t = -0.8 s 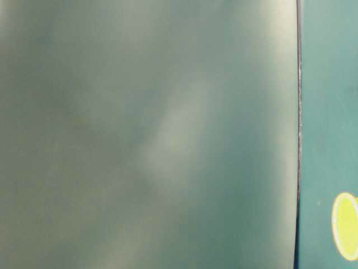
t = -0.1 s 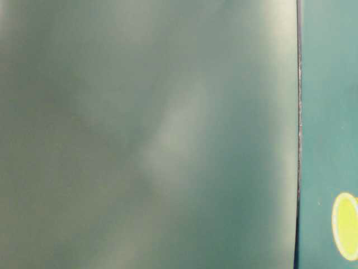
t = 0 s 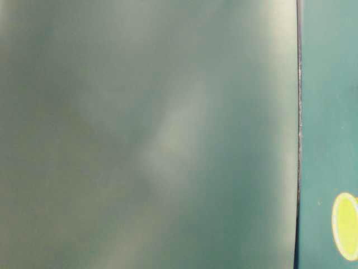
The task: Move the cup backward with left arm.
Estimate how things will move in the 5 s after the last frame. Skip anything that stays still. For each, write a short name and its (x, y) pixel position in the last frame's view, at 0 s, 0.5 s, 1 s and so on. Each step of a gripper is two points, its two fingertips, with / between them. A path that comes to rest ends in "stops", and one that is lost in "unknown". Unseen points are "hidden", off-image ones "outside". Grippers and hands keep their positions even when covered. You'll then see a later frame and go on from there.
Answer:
yellow-orange plastic cup: (348, 226) (348, 226) (348, 226) (348, 226) (348, 226) (348, 222) (347, 218) (344, 212) (330, 206) (306, 203) (290, 200)
black two-finger gripper: outside outside outside (327, 258)/(347, 268) (346, 235)/(356, 246) (353, 216)/(357, 227) (356, 211)/(357, 222) (349, 208)/(357, 217) (329, 199)/(346, 200) (302, 194)/(319, 190) (286, 190)/(299, 186)

